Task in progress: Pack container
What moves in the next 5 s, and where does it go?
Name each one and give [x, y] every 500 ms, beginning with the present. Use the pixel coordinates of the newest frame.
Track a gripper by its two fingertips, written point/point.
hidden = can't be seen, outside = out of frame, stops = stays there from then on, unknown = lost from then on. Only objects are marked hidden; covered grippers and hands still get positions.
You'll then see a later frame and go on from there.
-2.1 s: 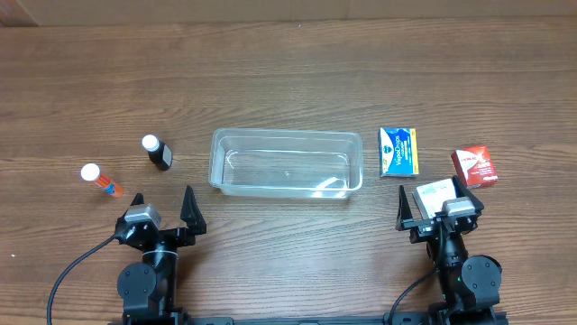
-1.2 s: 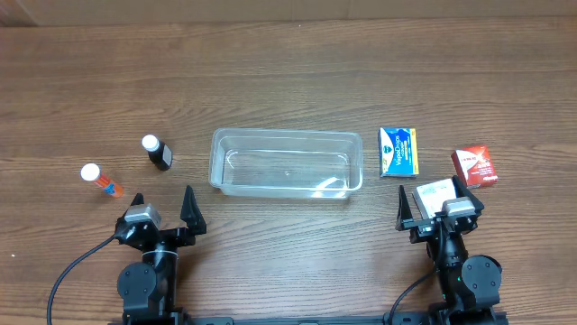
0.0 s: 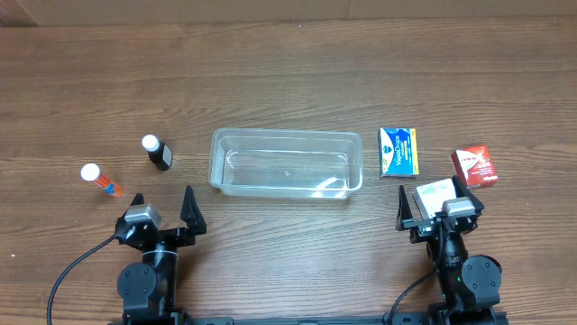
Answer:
dark bottle with white cap: [157, 153] [157, 153] [157, 153] [157, 153] [157, 153] [157, 153] [158, 153] [162, 149] [209, 150] [232, 145] [226, 141]
robot's left gripper: [143, 195]/[188, 189] [143, 196]/[188, 188] [116, 190]/[168, 178] [109, 171]/[167, 159] [118, 153]/[167, 143] [138, 150]/[180, 148] [148, 146]/[169, 146] [153, 151]/[164, 151] [211, 121]/[223, 121] [223, 147]/[234, 147] [218, 135]/[229, 135]
robot's right gripper: [402, 188]/[452, 179] [401, 188]/[449, 180] [418, 146]/[470, 145] [407, 158]/[456, 161] [457, 156]/[503, 178] [454, 156]/[499, 178] [452, 156]/[496, 178] stops

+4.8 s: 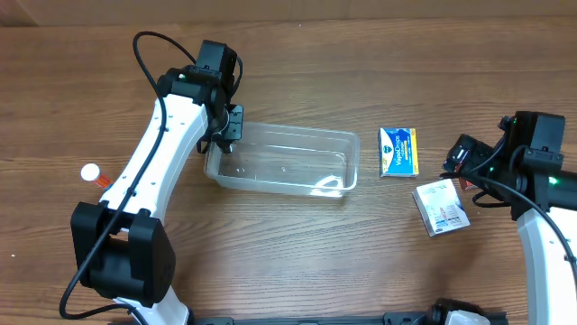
orange tube with white cap: [102, 181] [102, 181] [102, 181] hidden [102, 181] [102, 181] [102, 181] [109, 184] [194, 135] [216, 161] [214, 157]
robot's left gripper: [217, 133]/[228, 133] [223, 139]/[234, 139] [214, 143]/[242, 145] [166, 124]/[219, 122] [61, 219]/[115, 186] [81, 200]/[120, 170] [89, 183]/[108, 170] [98, 185]/[108, 178] [185, 138]/[198, 137] [211, 159]/[223, 159] [205, 152]/[217, 152]

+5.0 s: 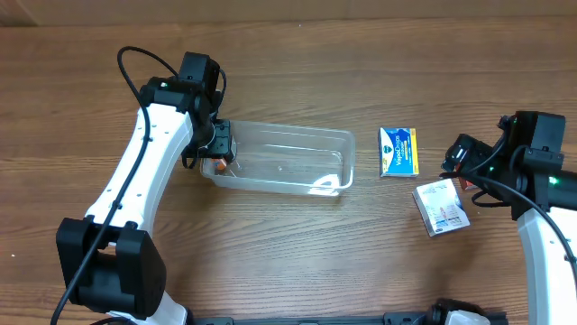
blue and yellow VapoDrops box: [398, 152] [398, 152] [398, 152] [398, 152] [398, 152] [398, 152] [400, 152] [401, 151] [402, 150] [395, 143] [342, 139]
robot's left gripper: [205, 152]/[217, 152] [201, 160]/[226, 160] [199, 162]/[228, 162] [148, 130]/[202, 128] [90, 159]/[144, 140] stops
robot's right gripper: [448, 154]/[492, 176] [448, 155]/[492, 176] [448, 154]/[492, 176] [455, 154]/[501, 176] [400, 124]/[443, 133] [383, 147]/[423, 151] [382, 158]/[421, 162] [385, 157]/[418, 160] [386, 158]/[417, 160] [396, 130]/[430, 134] [323, 135]/[362, 139]

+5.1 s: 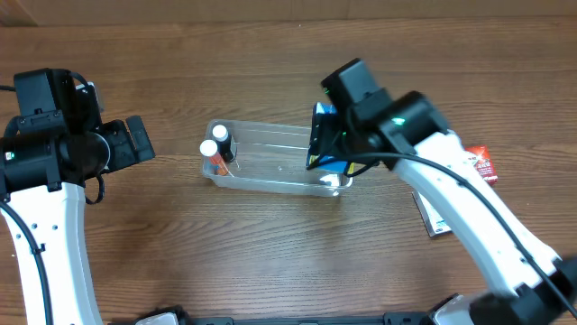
blue and yellow VapoDrops box: [332, 138] [325, 161] [325, 161] [327, 160] [330, 167] [331, 170] stops
clear plastic container: [279, 158] [279, 158] [279, 158] [279, 158] [282, 161] [287, 162] stops
robot's right gripper: [316, 143]/[352, 149] [310, 160]/[343, 165] [311, 159]/[343, 165] [313, 158]/[346, 163] [318, 173]/[349, 178] [312, 171]/[353, 177] [322, 133]/[372, 139] [428, 153]/[478, 174] [430, 154]/[477, 166] [421, 198]/[462, 184] [420, 211]/[461, 200]

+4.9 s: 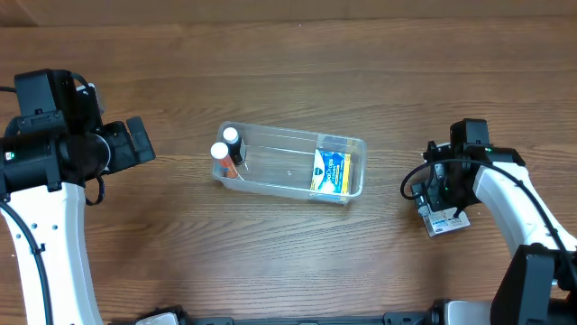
white printed box: [441, 207] [439, 209] [434, 210] [430, 206] [437, 183] [435, 154] [344, 138] [308, 157] [298, 163] [292, 163] [287, 164]
robot's right gripper: [420, 208]/[461, 196] [415, 218]/[454, 208] [406, 218]/[444, 209] [412, 216]/[437, 210] [413, 209]/[436, 204] [427, 154]/[447, 155] [323, 138]/[345, 137] [293, 161]/[312, 162] [290, 163]/[311, 165] [290, 164]/[306, 166] [289, 162]/[289, 162]

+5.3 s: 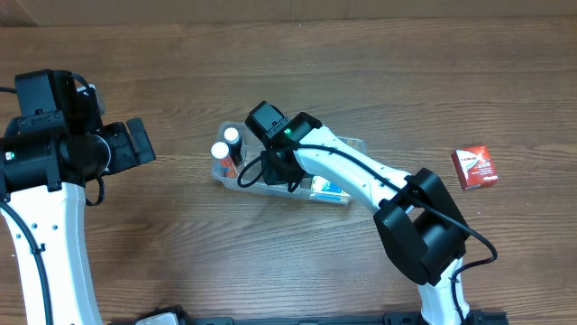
robot's right gripper: [284, 178]/[284, 178] [287, 178]/[287, 178] [284, 166]/[284, 166] [276, 150]/[276, 150] [275, 162]/[275, 162] [276, 166]/[276, 166] [276, 164]/[276, 164] [259, 162]/[259, 162] [260, 165]/[260, 165] [277, 162]/[277, 162] [266, 144]/[267, 144]

